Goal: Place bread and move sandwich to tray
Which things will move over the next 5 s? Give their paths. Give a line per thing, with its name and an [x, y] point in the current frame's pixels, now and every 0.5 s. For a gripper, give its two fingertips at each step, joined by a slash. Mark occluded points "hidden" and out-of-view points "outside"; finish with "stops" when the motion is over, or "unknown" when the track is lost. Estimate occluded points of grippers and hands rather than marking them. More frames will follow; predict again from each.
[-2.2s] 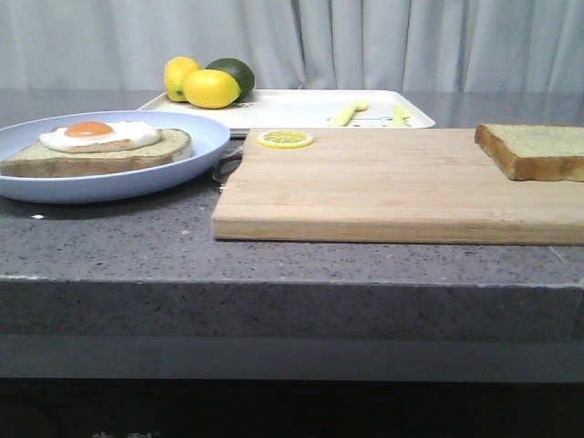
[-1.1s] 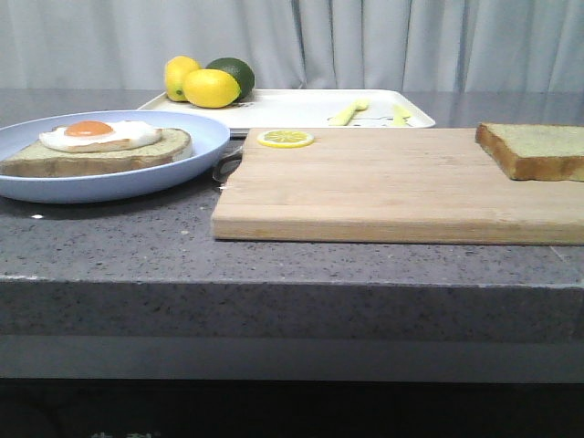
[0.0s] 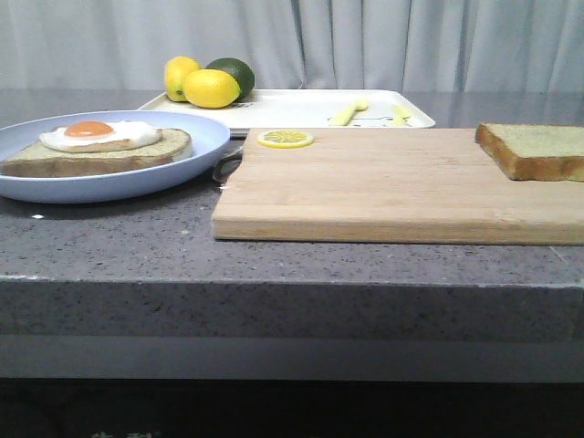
plain bread slice: [558, 151] [558, 151] [558, 151] [558, 151] [558, 151] [558, 151] [558, 151] [557, 142] [519, 99] [327, 24] [183, 7]

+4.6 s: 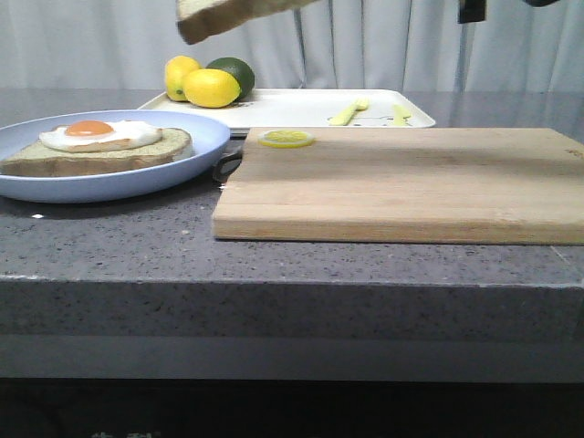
plain bread slice: [254, 2] [159, 9] [99, 61] [91, 73] [84, 85] [93, 96] [102, 107] [109, 116] stops
right gripper: outside outside [139, 10]/[155, 26] [150, 22]/[157, 32] [162, 33]/[160, 39] outside outside outside outside outside outside

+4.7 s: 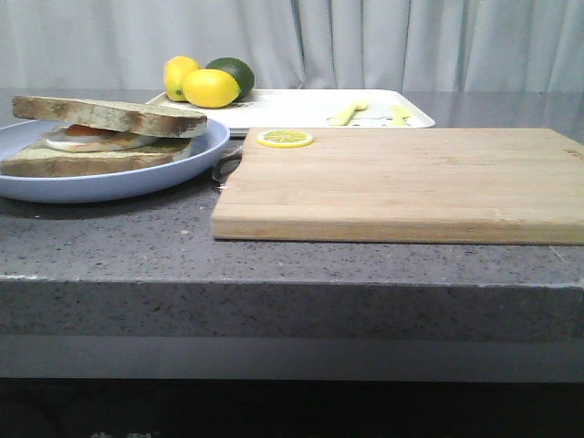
plain bread slice: [109, 116] [109, 116] [108, 115] [108, 115] [159, 75] [210, 34] [224, 47] [228, 73] stops
light blue plate: [99, 157] [98, 157] [97, 157] [97, 157] [147, 116] [198, 74] [212, 83] [217, 105] stops
bread slice with fried egg: [97, 151] [96, 151] [96, 151] [95, 151] [146, 110] [198, 68] [213, 77] [218, 98] stops
left gripper: outside outside outside [6, 150]/[0, 166] [63, 108]/[54, 121] [121, 66]/[108, 75] [141, 66]/[121, 78] [152, 76]/[123, 93] outside outside outside

